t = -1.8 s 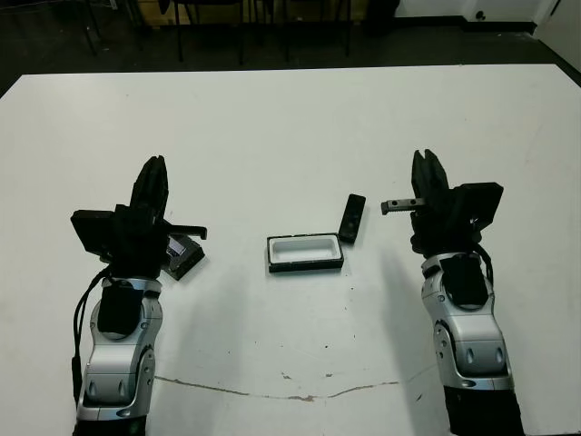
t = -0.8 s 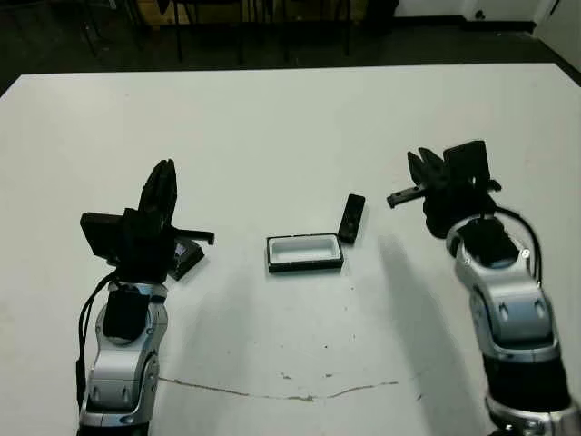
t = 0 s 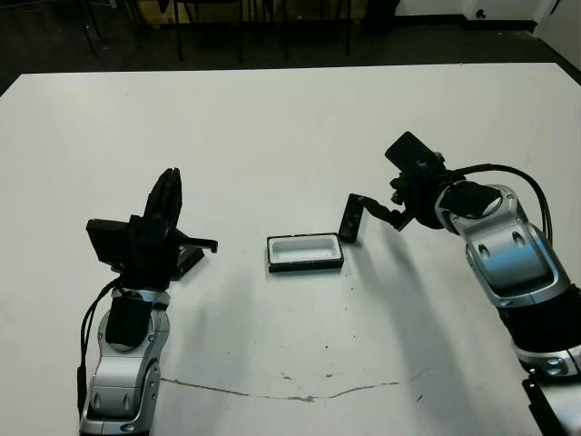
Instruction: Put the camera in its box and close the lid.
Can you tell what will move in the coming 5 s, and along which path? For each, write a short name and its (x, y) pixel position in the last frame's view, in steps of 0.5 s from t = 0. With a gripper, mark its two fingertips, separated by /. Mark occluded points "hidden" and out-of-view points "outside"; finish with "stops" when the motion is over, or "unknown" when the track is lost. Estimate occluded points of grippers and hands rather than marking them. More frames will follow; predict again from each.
left gripper: (170, 169)/(177, 168) (171, 172)/(178, 172) (173, 175)/(181, 174) (176, 176)/(183, 175) (178, 176)/(186, 176) (180, 177)/(188, 177) stops
right gripper: (358, 198)/(399, 168) (366, 192)/(411, 156) (343, 202)/(386, 165) (336, 210)/(379, 176) (329, 218)/(373, 186) (333, 224)/(375, 192) (339, 229)/(380, 196) (341, 232)/(386, 205) (340, 234)/(392, 215) (347, 233)/(386, 222) (352, 230)/(379, 224)

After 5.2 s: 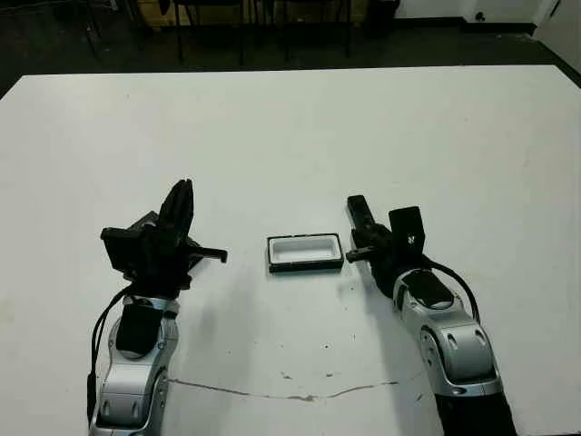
small black camera: (363, 220) (399, 178) (352, 161) (326, 182) (320, 215) (314, 236) (312, 244) (308, 245) (306, 246) stops
left gripper: (182, 180)/(190, 180) (180, 183)/(187, 183) (171, 189)/(179, 188) (168, 191)/(175, 190) (170, 191)/(178, 190) (174, 191)/(181, 190) (174, 191)/(182, 190) (175, 192)/(182, 191) (175, 193)/(182, 193) (175, 196)/(182, 195) (174, 199)/(182, 199)
right gripper: (353, 230)/(378, 224) (389, 191)/(415, 183) (354, 177)/(368, 155) (335, 198)/(340, 169) (332, 228)/(332, 199) (326, 247)/(326, 218) (324, 255)/(323, 226) (321, 256)/(319, 227) (319, 257)/(316, 228) (317, 259)/(314, 230) (314, 260)/(312, 232)

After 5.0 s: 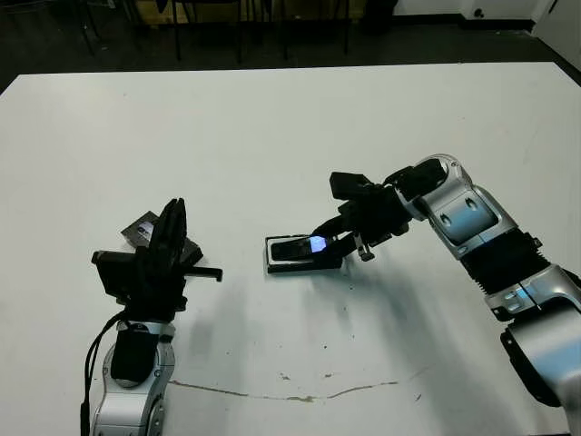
left gripper: (174, 199)/(182, 199) (175, 200)/(182, 200) (178, 202)/(185, 201) (145, 193)/(153, 192) (69, 173)/(78, 173) (41, 176)/(50, 177) (53, 192)/(58, 195) (95, 241)/(99, 244) (120, 272)/(125, 275) (119, 264)/(123, 268) (122, 256)/(125, 260)
right gripper: (314, 260)/(312, 232) (321, 261)/(307, 233) (333, 244)/(319, 192) (336, 198)/(357, 143) (354, 180)/(386, 149) (370, 172)/(390, 158) (381, 167)/(390, 161) (387, 162)/(395, 157) (389, 159)/(398, 153) stops

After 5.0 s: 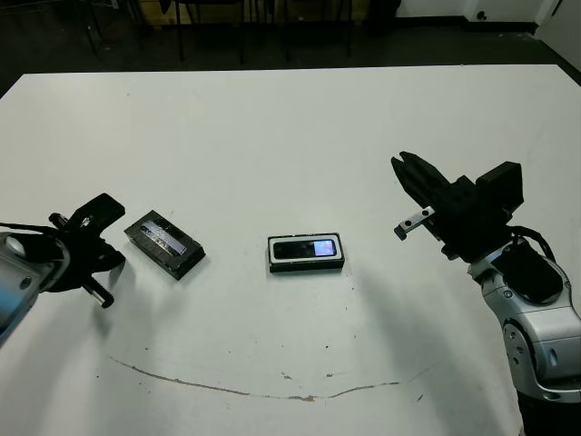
black box lid: (164, 244) (170, 243) (172, 242) (174, 241) (182, 240) (190, 239) (200, 242) (210, 248) stops
left gripper: (122, 256)/(125, 260) (143, 243)/(147, 247) (139, 235)/(143, 239) (139, 228)/(142, 232) (151, 221)/(155, 225) (165, 213)/(168, 216) (186, 211)/(190, 215) (203, 212)/(207, 216) (187, 195)/(192, 199) (166, 175)/(178, 183) (165, 173)/(193, 192)
right gripper: (392, 158)/(400, 153) (396, 163)/(405, 157) (405, 164)/(414, 158) (408, 165)/(417, 160) (409, 170)/(418, 166) (410, 177)/(419, 173) (411, 181)/(419, 177) (411, 182)/(419, 178) (409, 183)/(417, 179) (404, 185)/(412, 180) (398, 188)/(406, 183)

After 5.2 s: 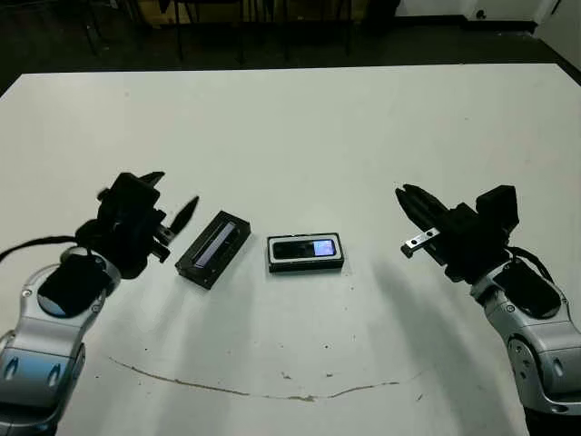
black box lid: (212, 250) (212, 250) (212, 250) (212, 250) (212, 250) (213, 249) (215, 238) (218, 211) (221, 185) (245, 193) (258, 205)
left gripper: (164, 173)/(199, 196) (159, 178)/(218, 223) (171, 211)/(227, 242) (174, 238)/(230, 262) (177, 250)/(233, 271) (185, 249)/(232, 269) (188, 239)/(226, 258) (190, 208)/(224, 235) (192, 178)/(222, 213) (217, 183)/(241, 217) (232, 196)/(252, 229)
right gripper: (396, 189)/(404, 184) (392, 194)/(400, 189) (392, 195)/(400, 190) (391, 196)/(399, 191) (392, 197)/(400, 192) (393, 198)/(401, 193) (395, 198)/(404, 194) (399, 196)/(407, 192) (402, 194)/(411, 190) (409, 187)/(417, 183) (411, 186)/(419, 183)

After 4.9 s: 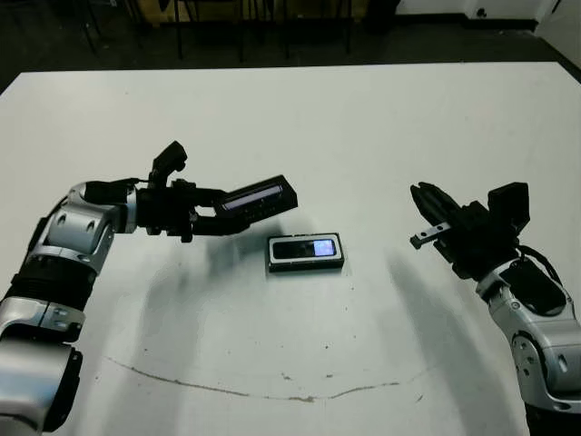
black box lid: (255, 203) (270, 215) (282, 233) (290, 240) (293, 242) (298, 243) (303, 243) (310, 244) (314, 248) stops
left gripper: (229, 194)/(250, 226) (245, 205)/(261, 239) (257, 219)/(272, 254) (264, 226)/(278, 262) (268, 230)/(280, 266) (272, 231)/(284, 269) (278, 231)/(290, 269) (284, 231)/(296, 270) (288, 231)/(298, 271) stops

